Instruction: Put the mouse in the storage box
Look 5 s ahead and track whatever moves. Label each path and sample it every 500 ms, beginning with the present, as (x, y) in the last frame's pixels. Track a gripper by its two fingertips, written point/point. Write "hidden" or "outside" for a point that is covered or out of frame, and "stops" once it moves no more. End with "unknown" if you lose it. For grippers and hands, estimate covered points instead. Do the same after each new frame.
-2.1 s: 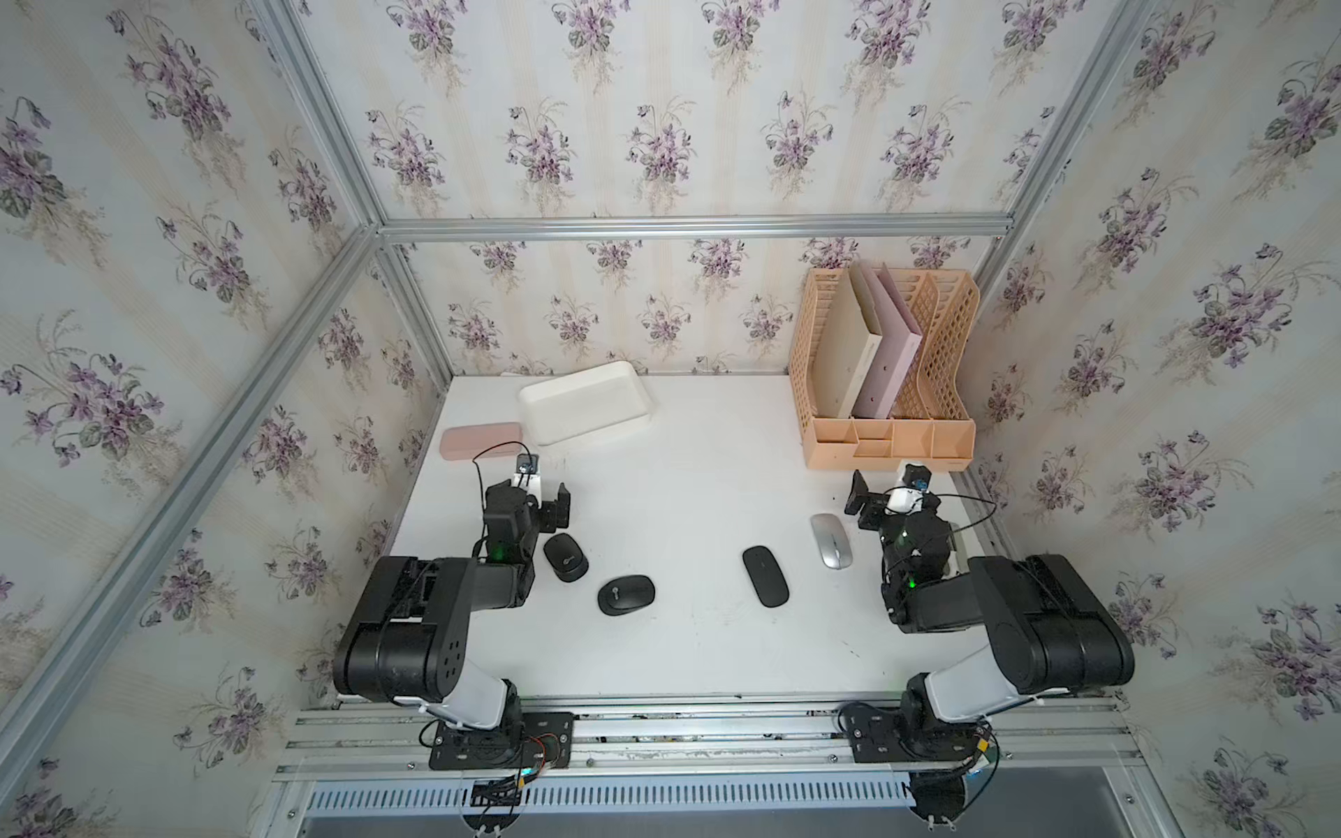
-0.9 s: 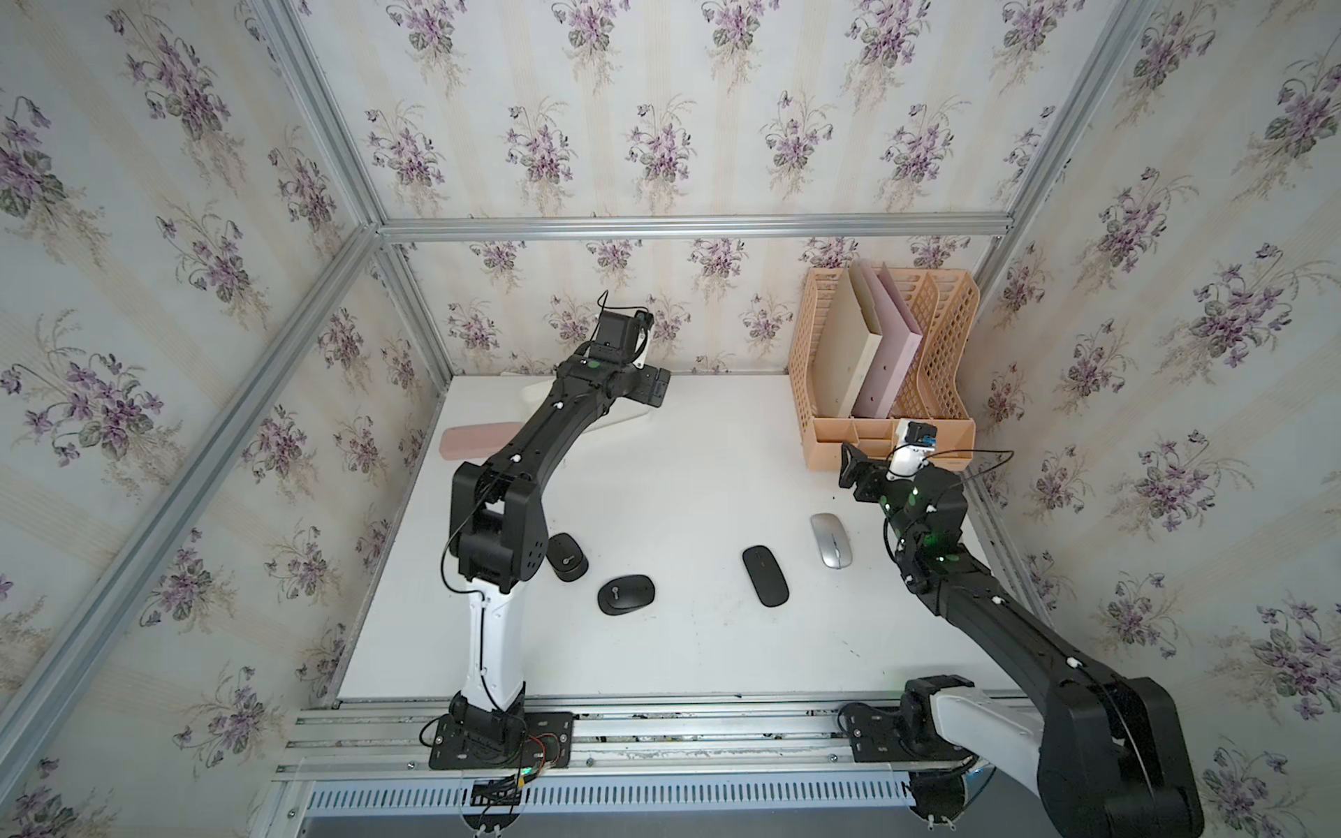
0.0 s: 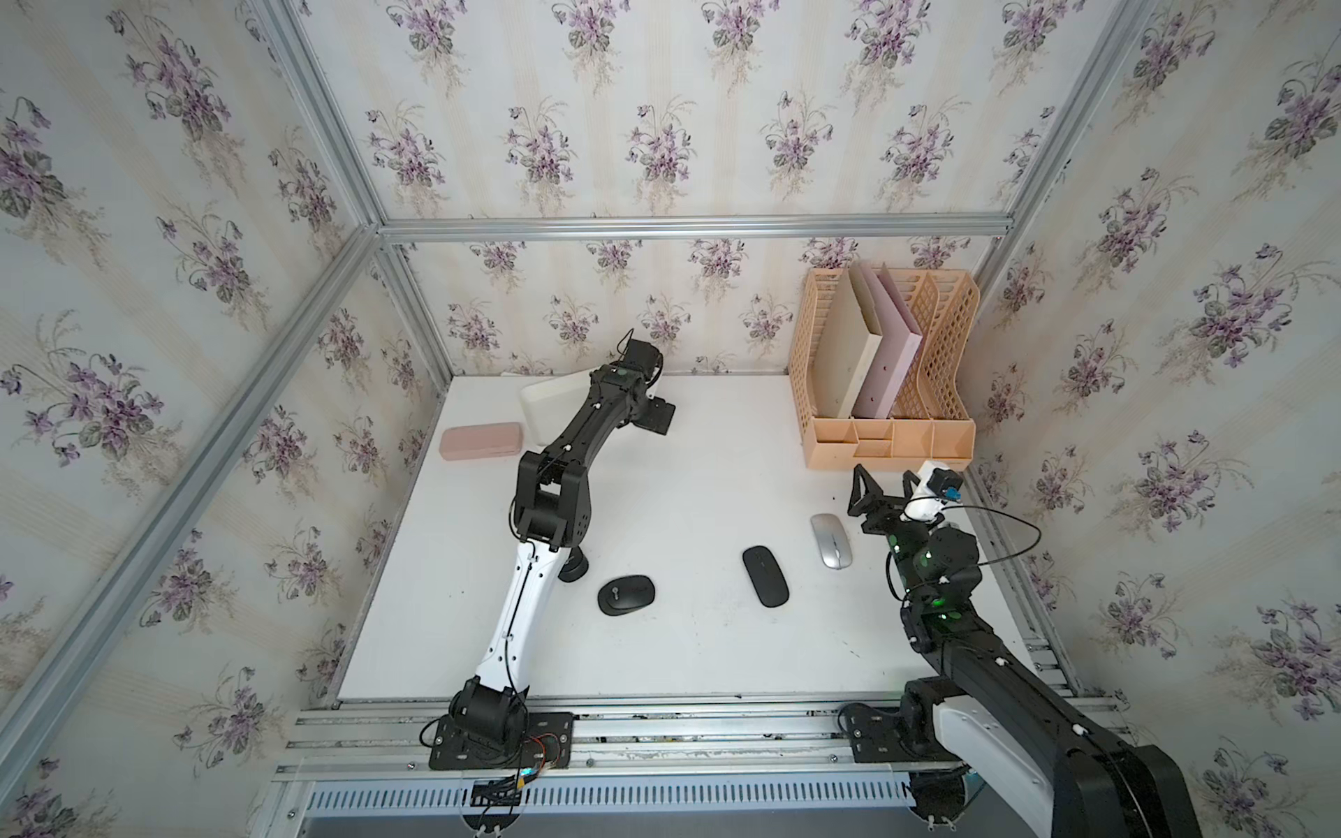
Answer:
white storage tray: (585, 402) (585, 402) (587, 406) (599, 420) (606, 425) (626, 439) (679, 480) (680, 507) stops
robot's left gripper: (625, 410)/(664, 422) (634, 407)/(667, 419) (641, 422)/(657, 427) (666, 436)/(674, 441) (677, 448)/(681, 450) (700, 467)/(702, 468) (752, 530)/(753, 531) (750, 539)/(751, 540) (751, 542)/(757, 552) (757, 516)/(771, 540) (605, 484)/(652, 497)
robot's right gripper: (858, 467)/(904, 473) (861, 470)/(908, 475) (872, 473)/(919, 479) (878, 476)/(926, 483) (881, 476)/(930, 485) (884, 477)/(932, 485) (888, 481)/(936, 491) (888, 480)/(934, 491) (887, 481)/(934, 492) (888, 480)/(934, 491) (804, 496)/(842, 490)

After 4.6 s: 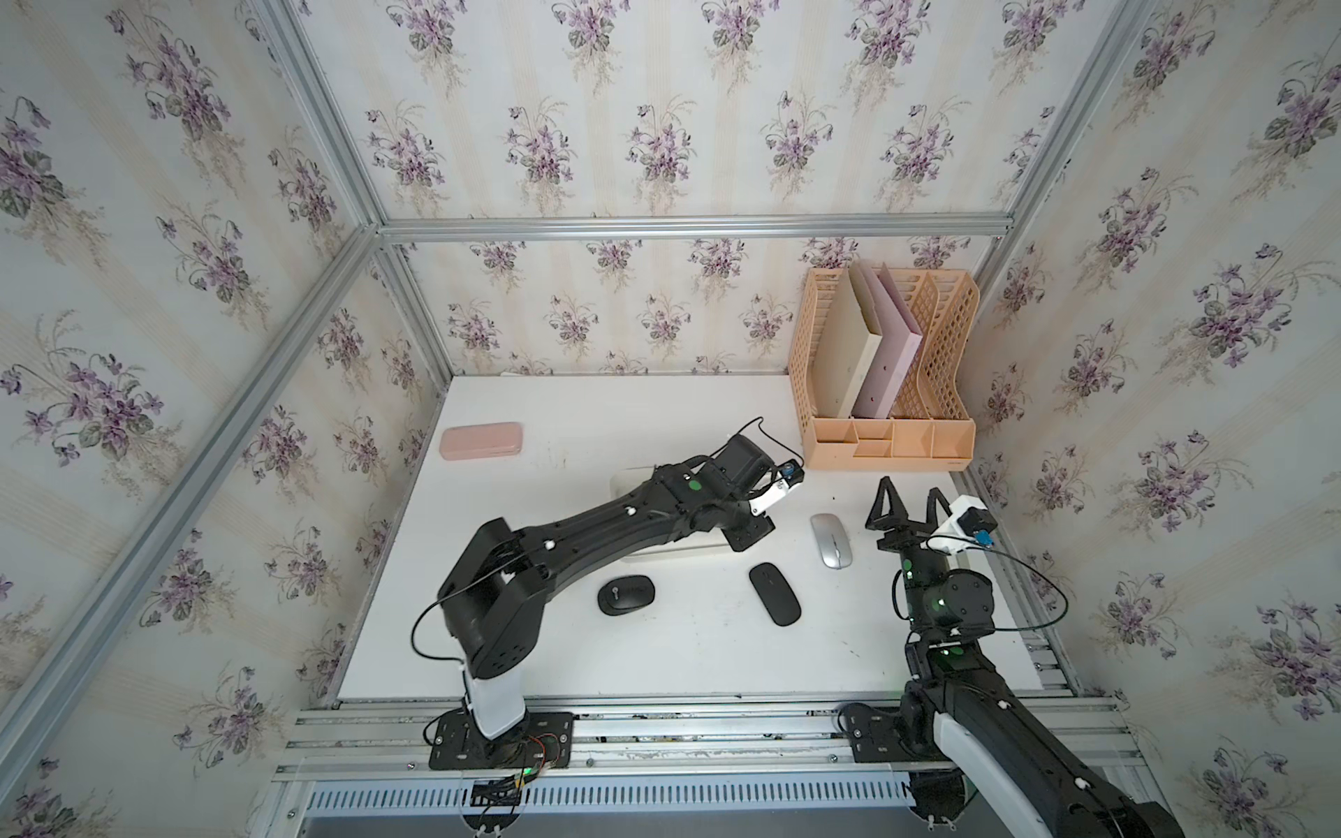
small black mouse: hidden hidden hidden (566, 556) (569, 557) (568, 557) (598, 535) (627, 517) (628, 517) (627, 499) (625, 491)
robot's left gripper: (750, 505)/(765, 530) (561, 506)/(612, 507) (529, 550)/(583, 539) (536, 560)/(586, 549) (550, 559)/(586, 549) (552, 561)/(583, 553) (571, 522)/(605, 520) (618, 510)/(649, 513) (617, 516)/(647, 518) (615, 493)/(644, 495) (616, 480)/(644, 483)
robot's right gripper: (884, 479)/(931, 489) (751, 530)/(792, 508) (758, 526)/(807, 505) (757, 525)/(808, 504) (752, 528)/(801, 505) (751, 528)/(800, 505) (751, 528)/(800, 505) (763, 527)/(813, 506) stops

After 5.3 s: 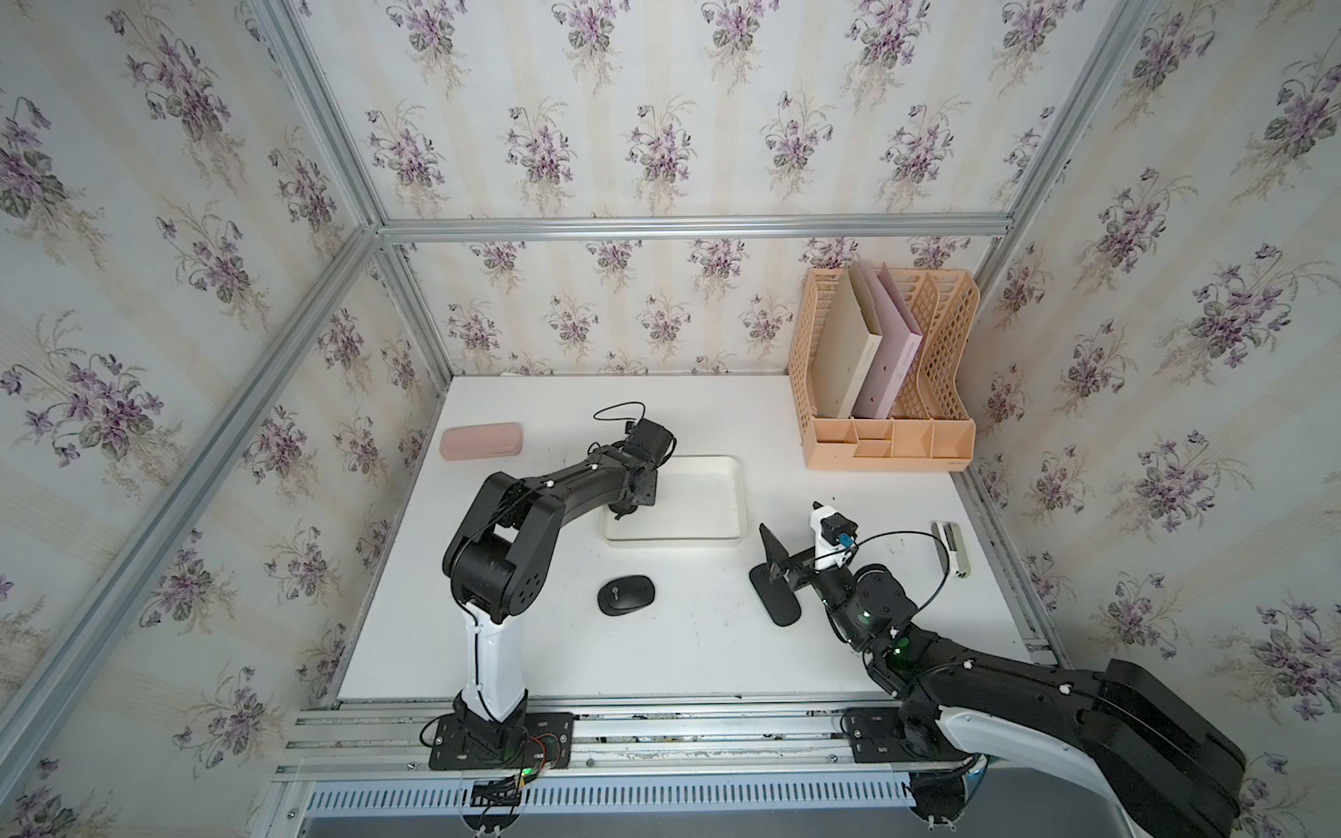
rounded black mouse: (627, 595) (627, 595) (627, 595) (627, 595) (627, 595) (626, 595) (621, 597) (617, 602) (620, 602) (623, 579) (643, 526)
robot's left gripper: (610, 486)/(639, 488) (610, 497)/(643, 499) (611, 470)/(656, 474) (622, 532)/(664, 565) (615, 559)/(653, 594) (613, 573)/(649, 607) (617, 584)/(643, 604) (604, 588)/(643, 609) (608, 597)/(638, 612) (612, 586)/(642, 599) (643, 502)/(674, 511)

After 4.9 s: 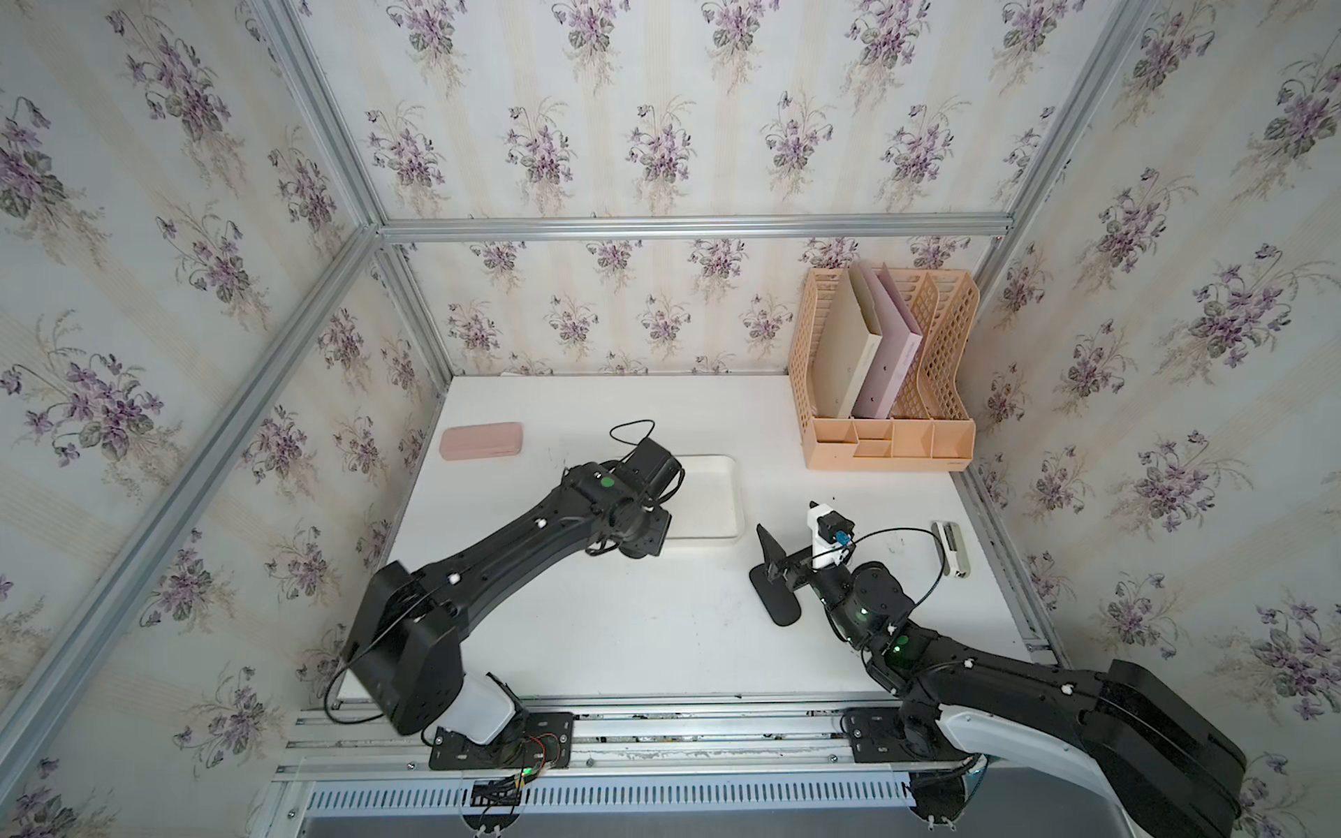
rounded black mouse: (639, 532) (653, 510) stops
flat black mouse: (775, 593) (775, 593) (775, 593) (775, 593) (775, 593) (775, 593) (775, 593) (775, 593) (775, 593) (772, 591) (756, 551)
robot's left gripper: (624, 526)/(656, 536) (652, 491)/(682, 497) (643, 500)/(672, 502) (642, 500)/(671, 501) (640, 500)/(677, 501) (631, 460)/(678, 471) (612, 530)/(654, 573) (612, 548)/(649, 597) (605, 556)/(641, 605) (595, 552)/(634, 600) (587, 547)/(629, 593)
robot's right gripper: (760, 526)/(810, 504) (766, 524)/(818, 503) (766, 523)/(818, 503) (765, 528)/(815, 506) (764, 529)/(814, 505) (768, 525)/(820, 505) (739, 539)/(787, 522) (741, 582)/(786, 567) (751, 594)/(792, 582) (752, 587)/(780, 578) (736, 543)/(767, 534)

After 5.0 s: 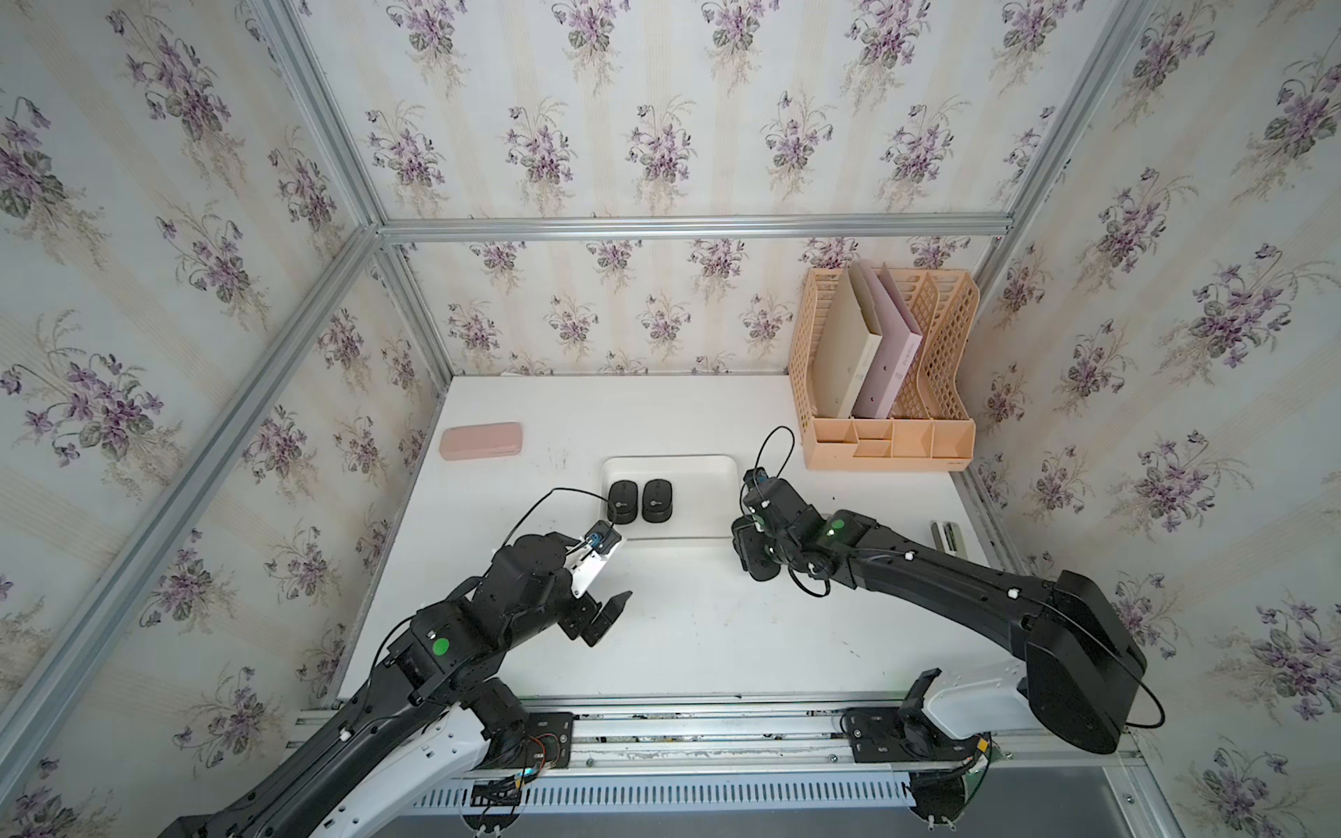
flat black mouse: (756, 551) (699, 484) (697, 501) stops
robot's left gripper: (587, 547)/(629, 593) (532, 528)/(588, 555) (523, 526)/(581, 550) (522, 526)/(580, 550) (524, 524)/(581, 549) (528, 525)/(584, 551) (591, 547)/(631, 598) (607, 551)/(642, 606) (606, 550)/(642, 605) stops
robot's right gripper: (736, 543)/(767, 534) (679, 472)/(708, 465) (679, 493)/(708, 491) (683, 498)/(712, 498) (679, 493)/(707, 494) (676, 475)/(712, 477) (815, 458)/(863, 468) (809, 528)/(853, 538) (810, 527)/(850, 531) stops

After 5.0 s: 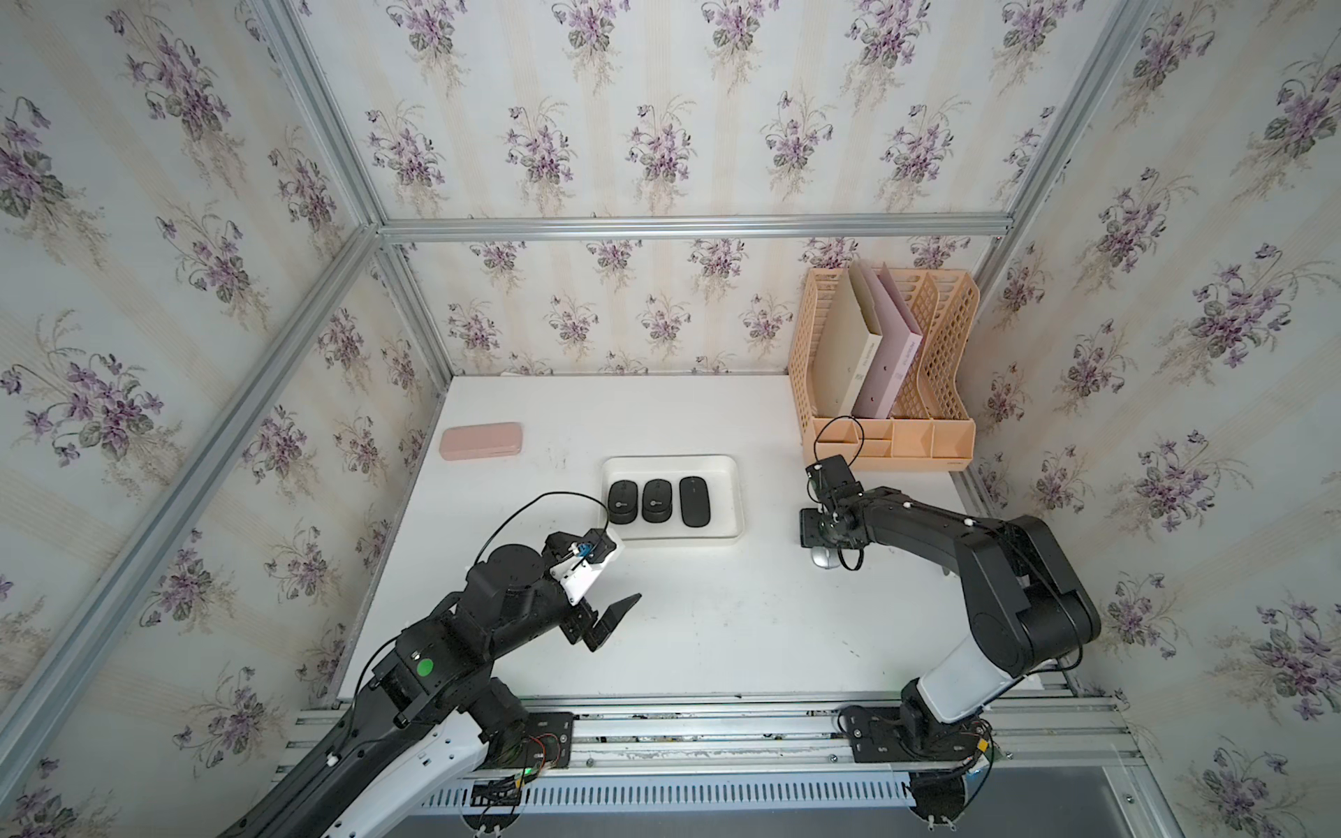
silver mouse: (821, 538) (818, 528) (780, 497) (720, 497) stops
robot's left gripper: (600, 544)/(639, 595) (597, 544)/(636, 595) (590, 542)/(631, 591) (587, 540)/(629, 588) (584, 539)/(627, 586) (583, 538)/(626, 585) (584, 538)/(626, 585) (584, 538)/(626, 584) (583, 537)/(626, 583) (525, 521)/(584, 535) (477, 535)/(535, 531)
robot's right gripper: (807, 534)/(839, 534) (806, 524)/(836, 524) (761, 489)/(791, 487) (698, 487)/(726, 485) (700, 495)/(728, 493) (692, 496)/(719, 495) (697, 485)/(725, 484) (705, 492)/(733, 490) (701, 486)/(734, 484) (755, 469)/(796, 466) (810, 499)/(863, 494)

